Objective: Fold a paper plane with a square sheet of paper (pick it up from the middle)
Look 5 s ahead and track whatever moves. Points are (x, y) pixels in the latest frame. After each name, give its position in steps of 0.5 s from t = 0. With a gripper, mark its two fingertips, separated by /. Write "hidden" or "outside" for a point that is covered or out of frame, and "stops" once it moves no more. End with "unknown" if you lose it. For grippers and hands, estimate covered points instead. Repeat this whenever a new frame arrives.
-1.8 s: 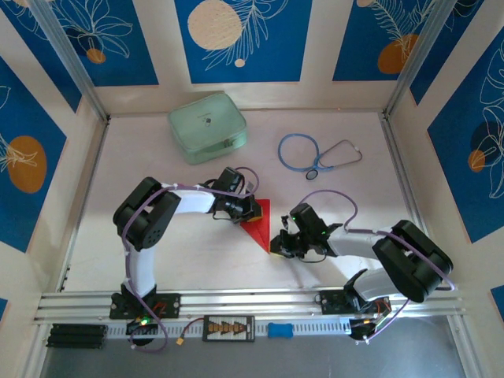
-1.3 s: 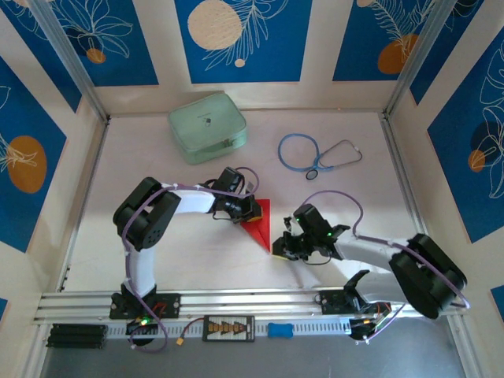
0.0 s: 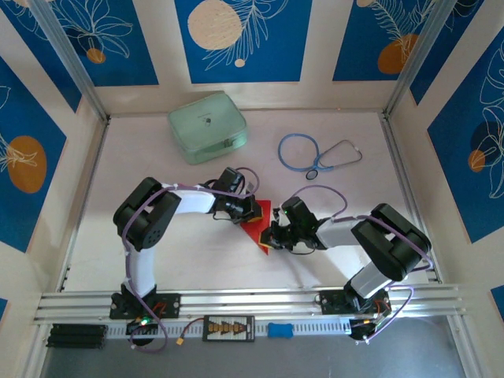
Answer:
robot's left gripper: (261, 218)/(262, 218) (261, 219)/(262, 218) (260, 219)/(262, 218) (255, 221)/(256, 221) (255, 221)/(257, 220) (254, 221)/(257, 219) (256, 219)/(256, 219) (251, 220)/(252, 220) (244, 208)/(245, 208) (238, 203)/(239, 203) (237, 197)/(238, 196)
robot's right gripper: (260, 241)/(261, 242) (263, 250)/(264, 251) (273, 257)/(274, 257) (267, 234)/(268, 234) (254, 231)/(254, 231) (259, 237)/(259, 237) stops

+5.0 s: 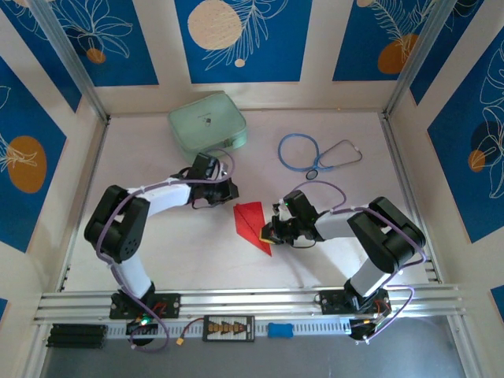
robot's left gripper: (237, 197)/(239, 196) (250, 216)/(251, 216) stops
robot's right gripper: (262, 237)/(262, 238) (262, 237)/(262, 238) (254, 225)/(255, 225) (251, 230)/(251, 231) (257, 236)/(257, 236) (266, 245)/(267, 245) (278, 254)/(278, 254) (260, 228)/(261, 228) (264, 243)/(264, 243) (273, 248)/(274, 248) (266, 242)/(266, 242)

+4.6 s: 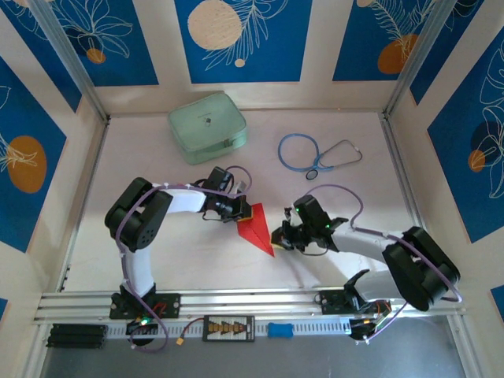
robot's left gripper: (251, 217)/(251, 217) (250, 217)/(252, 216) (258, 226)/(258, 225) (251, 223)/(251, 223) (241, 210)/(242, 210) (237, 208)/(237, 207) (226, 203)/(227, 202) (249, 212)/(250, 212) (249, 219)/(250, 218) stops
robot's right gripper: (271, 242)/(272, 242) (265, 242)/(266, 243) (265, 242)/(265, 242) (265, 242)/(265, 242) (265, 242)/(266, 243) (266, 243)/(266, 243) (266, 243)/(266, 243) (267, 236)/(274, 239) (274, 244)/(283, 250) (273, 249)/(282, 256) (271, 250)/(281, 256)

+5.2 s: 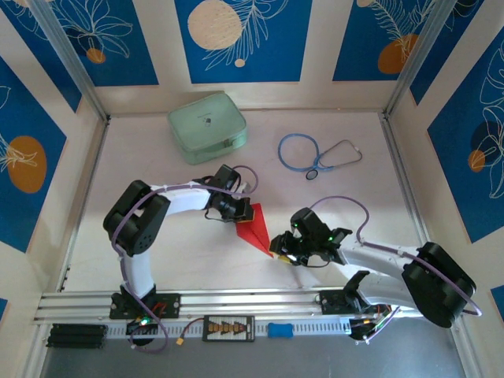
robot's right gripper: (271, 250)/(280, 256) (268, 251)/(277, 256) (267, 251)/(276, 257) (266, 248)/(274, 254) (269, 248)/(276, 255) (268, 249)/(276, 256) (267, 248)/(274, 255) (268, 246)/(275, 253) (269, 248)/(276, 254) (268, 248)/(275, 254) (265, 244)/(272, 250)

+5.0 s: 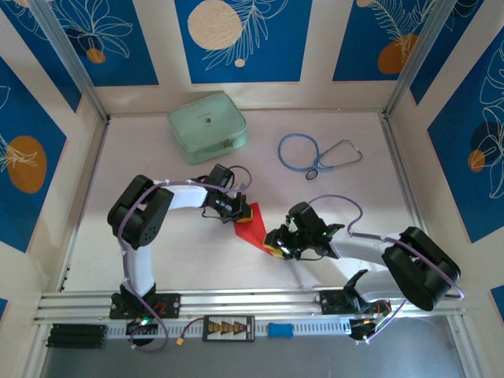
red folded paper: (250, 227) (250, 227) (250, 227) (250, 227) (250, 227) (249, 227) (251, 225) (261, 219) (272, 212) (279, 208) (273, 214)
robot's left gripper: (250, 219)/(251, 219) (250, 219)/(251, 219) (250, 219)/(251, 219) (250, 219)/(251, 219) (250, 219)/(252, 218) (250, 219)/(252, 218) (250, 219)/(252, 218) (250, 218)/(252, 216) (237, 206)/(247, 203) (224, 198)/(237, 196) (200, 196)/(213, 190)
robot's right gripper: (265, 244)/(272, 250) (267, 248)/(274, 254) (269, 243)/(276, 248) (262, 228)/(270, 231) (259, 229)/(266, 230) (260, 229)/(266, 230) (259, 228)/(263, 229) (261, 229)/(262, 229) (269, 224)/(270, 224) (290, 211)/(291, 211) (286, 216)/(289, 215)

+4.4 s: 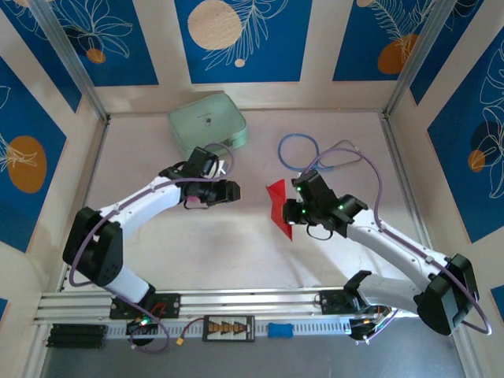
red folded paper: (280, 207) (275, 213) (269, 219) (264, 222) (260, 222) (256, 222) stops
robot's left gripper: (226, 199)/(238, 197) (206, 196)/(220, 192) (190, 194)/(203, 187) (207, 198)/(214, 193) (221, 200)/(225, 198) (229, 205)/(233, 203) (249, 211)/(251, 210) (251, 216)/(252, 216) stops
robot's right gripper: (286, 212)/(287, 212) (293, 213)/(295, 212) (249, 227)/(259, 221) (269, 228)/(274, 229) (257, 231)/(260, 233) (246, 226)/(250, 231) (275, 220)/(280, 225) (272, 222)/(279, 227) (269, 222)/(276, 229) (267, 222)/(274, 228) (267, 221)/(273, 227)

